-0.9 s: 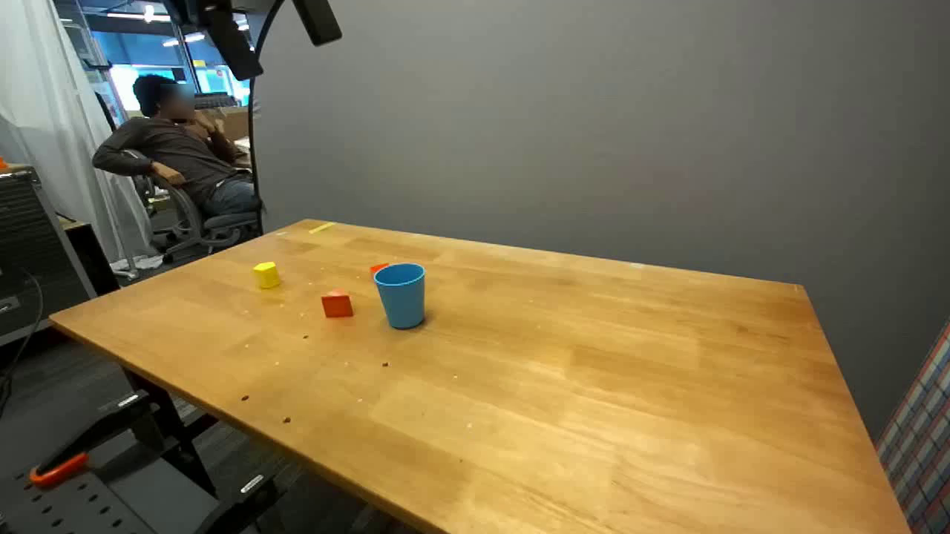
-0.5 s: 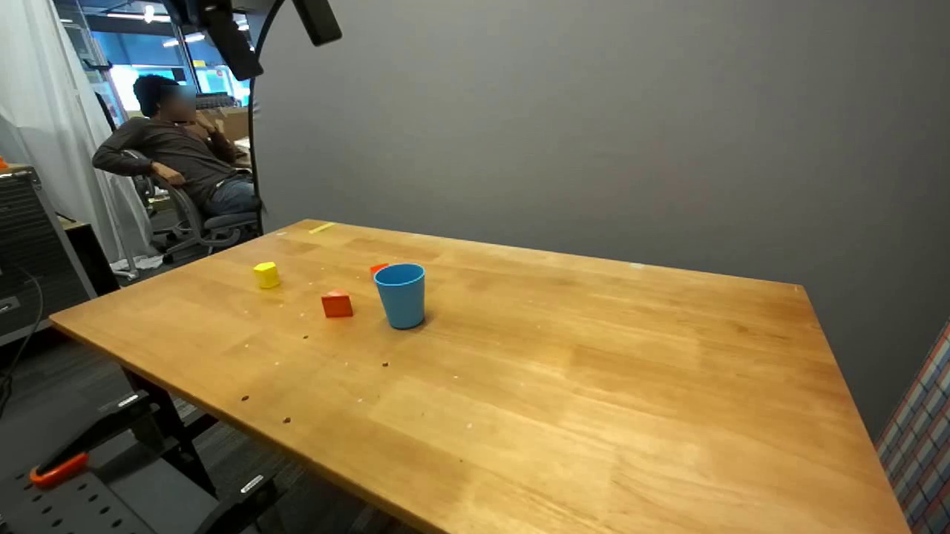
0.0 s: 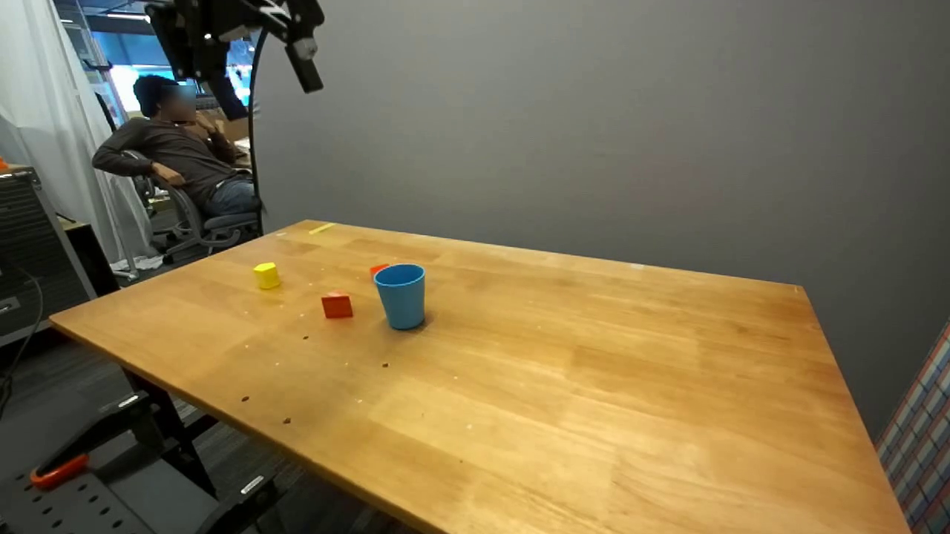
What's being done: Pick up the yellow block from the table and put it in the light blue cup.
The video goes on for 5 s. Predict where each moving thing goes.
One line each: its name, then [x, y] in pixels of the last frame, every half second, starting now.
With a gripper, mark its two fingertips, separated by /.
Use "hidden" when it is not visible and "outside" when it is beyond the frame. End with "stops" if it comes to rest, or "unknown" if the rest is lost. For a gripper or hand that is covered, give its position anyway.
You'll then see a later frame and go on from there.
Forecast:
yellow block: [267, 274] [267, 274] [267, 274] [267, 274] [267, 274] [265, 275] [264, 275] [270, 272] [329, 224] [397, 197] [416, 232]
gripper: [312, 90]/[243, 118] [284, 165]/[217, 174] [292, 216]/[232, 217] [302, 256]/[252, 255] [306, 270]/[259, 270] [289, 271]/[241, 270] [275, 276]/[234, 275] [278, 274]/[255, 275] [331, 215]/[309, 219] [412, 193]/[391, 196] [432, 240]/[412, 239]

